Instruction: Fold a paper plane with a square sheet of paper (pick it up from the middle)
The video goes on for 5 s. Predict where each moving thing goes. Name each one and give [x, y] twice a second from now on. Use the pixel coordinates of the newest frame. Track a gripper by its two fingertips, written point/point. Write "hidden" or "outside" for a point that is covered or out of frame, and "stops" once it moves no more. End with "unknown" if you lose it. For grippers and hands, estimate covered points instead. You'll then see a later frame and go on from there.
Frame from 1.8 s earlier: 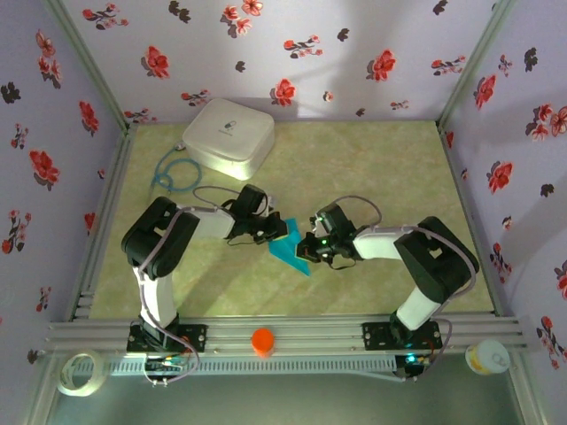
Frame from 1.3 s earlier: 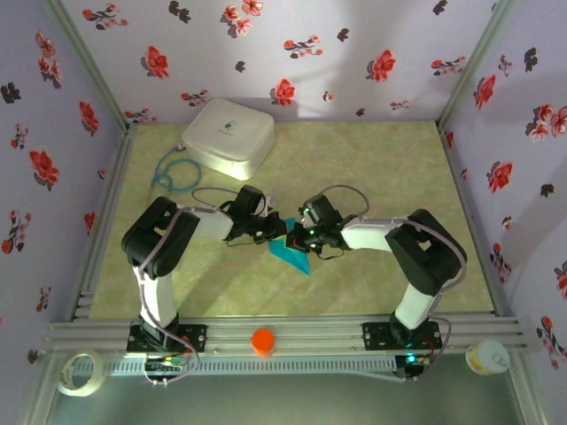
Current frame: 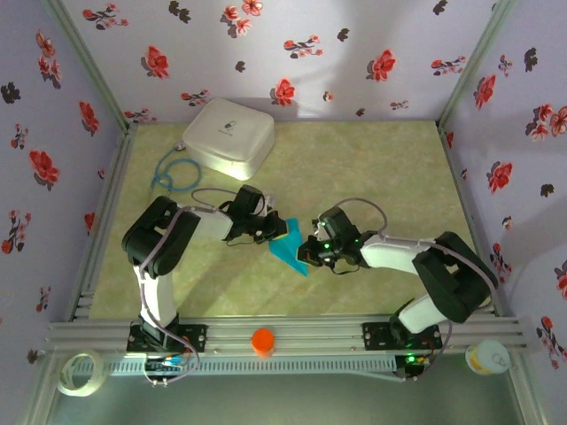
robot's right gripper: [298, 258]/[298, 258] [305, 278]/[306, 278] [313, 272]/[316, 274] [308, 266]/[316, 271] [305, 272]/[313, 277] [305, 274]/[311, 279] [300, 264]/[302, 265] [304, 274]/[305, 275] [307, 272]/[313, 276] [304, 271]/[311, 276] [302, 269]/[309, 274]

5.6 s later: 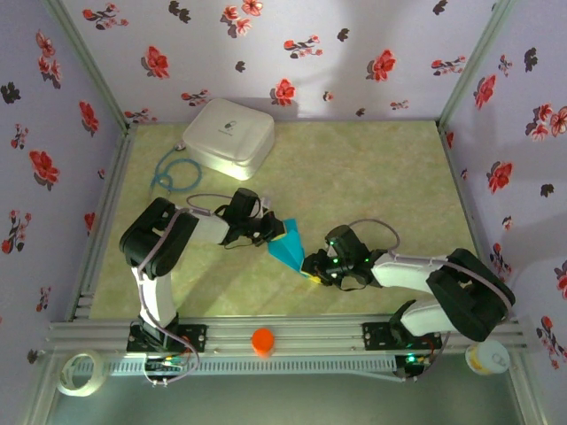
blue folded paper: [288, 247] [287, 247] [287, 247] [291, 241] [314, 216] [323, 208] [314, 220] [304, 232] [300, 237] [300, 237] [295, 241]
robot's left gripper: [286, 232]/[286, 232] [286, 232]/[286, 232] [286, 232]/[286, 232] [285, 228]/[288, 226] [270, 208]/[276, 206] [246, 209]/[253, 207] [226, 210]/[235, 207] [227, 214]/[236, 210] [238, 217]/[243, 214] [249, 218]/[251, 216] [255, 219]/[256, 219]
robot's right gripper: [302, 270]/[308, 275] [298, 265]/[305, 270] [300, 264]/[303, 267] [302, 265]/[303, 265] [320, 240]/[320, 240] [338, 233]/[339, 233] [320, 248]/[321, 248] [299, 260]/[305, 256] [310, 247]/[313, 247] [301, 249]/[303, 249] [295, 254]/[297, 255]

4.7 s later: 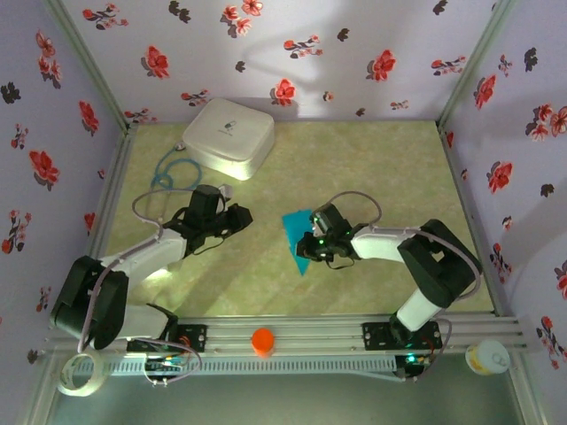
robot's left gripper: [250, 218]/[252, 217] [260, 221]/[261, 221] [263, 220]/[264, 220] [270, 222]/[270, 222] [292, 223]/[292, 223] [292, 233]/[292, 233] [294, 237]/[294, 237] stops
robot's right gripper: [298, 253]/[301, 253] [289, 258]/[291, 259] [289, 257]/[291, 259] [291, 254]/[295, 256] [309, 246]/[313, 249] [312, 246]/[319, 251] [312, 243]/[321, 251] [312, 246]/[320, 253] [311, 243]/[318, 249] [309, 236]/[315, 241] [306, 231]/[311, 236]

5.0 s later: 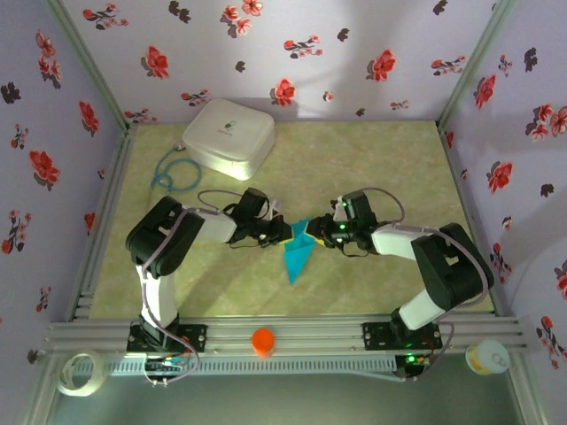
robot's left gripper: [294, 238]/[294, 238] [294, 238]/[294, 238] [293, 237]/[293, 237] [290, 224]/[292, 223] [291, 241]/[300, 242] [295, 250]/[306, 256] [294, 250]/[305, 257] [294, 250]/[303, 257] [295, 251]/[300, 255] stops
robot's right gripper: [306, 231]/[311, 236] [305, 233]/[310, 238] [306, 235]/[307, 236] [314, 232]/[314, 232] stops

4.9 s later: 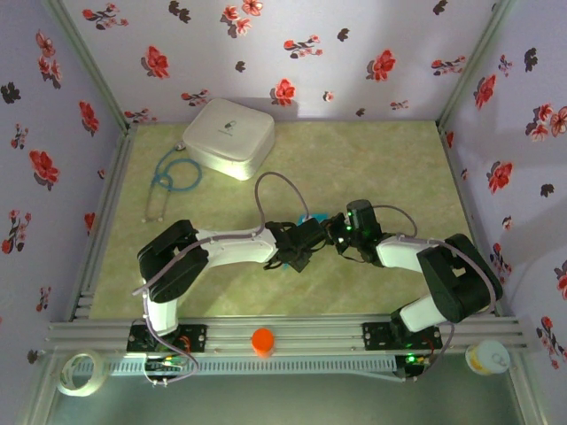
robot's right gripper: [317, 229]/[317, 229] [317, 229]/[317, 229] [317, 229]/[317, 229] [316, 228]/[317, 229] [331, 218]/[339, 229] [335, 224]/[343, 235] [323, 223]/[330, 234] [315, 227]/[319, 233] stops

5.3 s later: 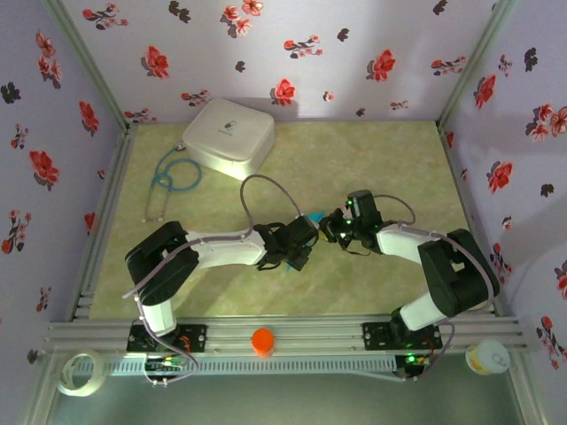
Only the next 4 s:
robot's right gripper: [316, 228]/[317, 230] [316, 229]/[317, 229] [316, 229]/[317, 229] [316, 229]/[317, 229] [325, 222]/[331, 229] [329, 222]/[335, 228] [322, 224]/[327, 229] [311, 227]/[313, 229] [308, 227]/[309, 229]

